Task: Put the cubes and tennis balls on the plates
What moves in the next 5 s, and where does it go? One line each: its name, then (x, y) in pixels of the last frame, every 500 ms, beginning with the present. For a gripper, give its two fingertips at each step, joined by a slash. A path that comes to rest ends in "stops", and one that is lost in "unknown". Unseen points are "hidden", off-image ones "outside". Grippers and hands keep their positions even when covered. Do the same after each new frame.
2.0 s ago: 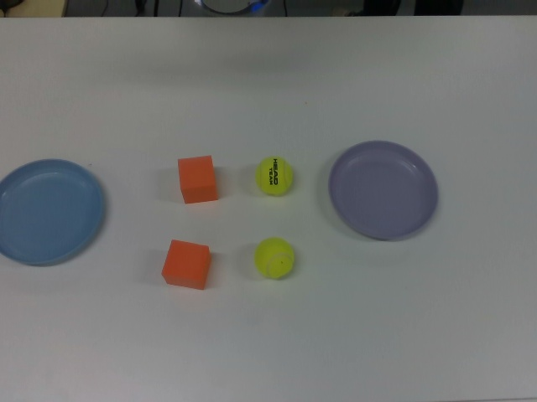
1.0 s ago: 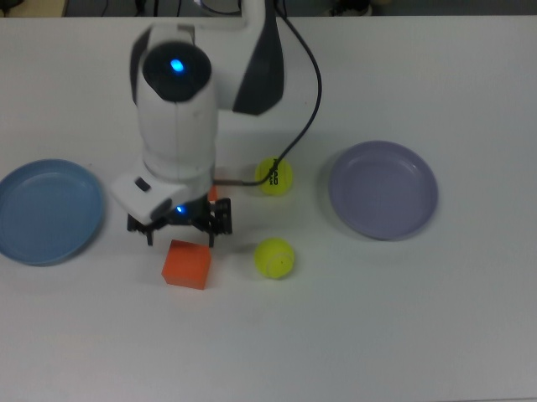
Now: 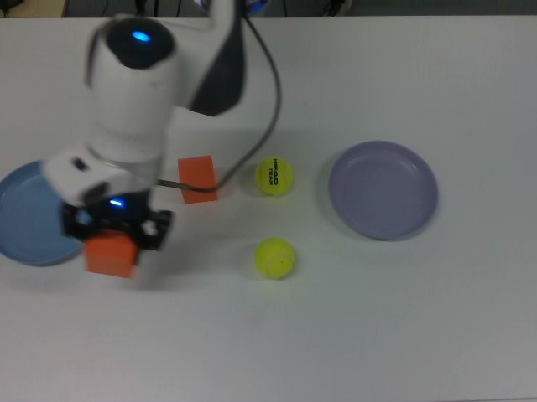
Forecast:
orange cube: (112, 253) (21, 223) (26, 228) stops
orange cube: (198, 179) (198, 179) (198, 179) (198, 179) (199, 179) (180, 183) (70, 179) (48, 188) (60, 194) stops
gripper: (93, 255)/(135, 262) (0, 217)/(39, 229) (6, 193)/(60, 210) (119, 135)/(175, 138) (169, 164)/(217, 161) (165, 186)/(197, 186) (35, 169)/(72, 176) (19, 185)/(74, 195) (149, 210)/(205, 211) (236, 241)/(289, 232) (248, 259)/(290, 248)

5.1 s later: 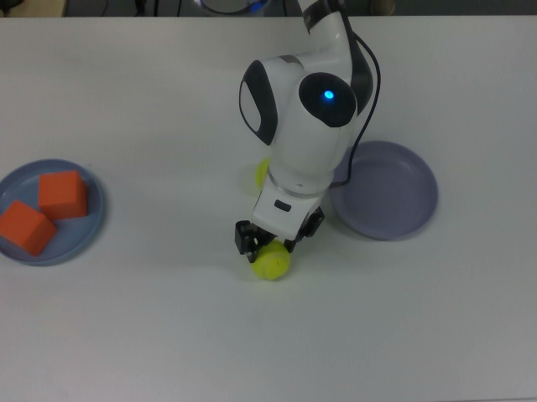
plain yellow tennis ball: (271, 260) (279, 251) (350, 190) (394, 163) (398, 162) stops
yellow tennis ball with black logo: (274, 176) (274, 176) (274, 176) (274, 176) (274, 176) (274, 176) (275, 177) (297, 182) (353, 181) (372, 183) (356, 185)
gripper: (247, 259)/(282, 251) (258, 251)/(290, 243) (345, 176)/(375, 166) (375, 166)/(411, 153) (315, 150)/(361, 138) (252, 164)/(296, 153) (241, 175)/(281, 164) (266, 183)/(297, 174) (344, 175)/(379, 164) (304, 136)/(350, 124) (192, 66)/(256, 63)

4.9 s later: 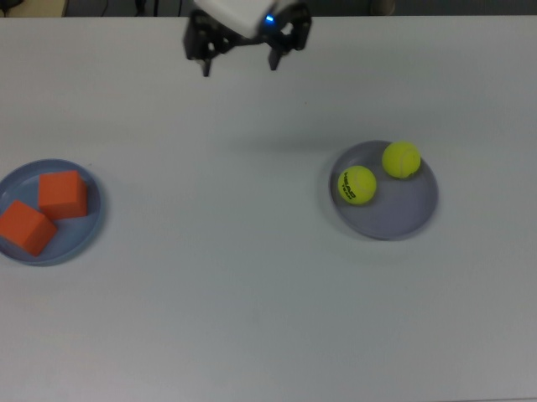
gripper: (201, 69)/(264, 65) (143, 13)/(211, 16) outside/(184, 9) outside stops

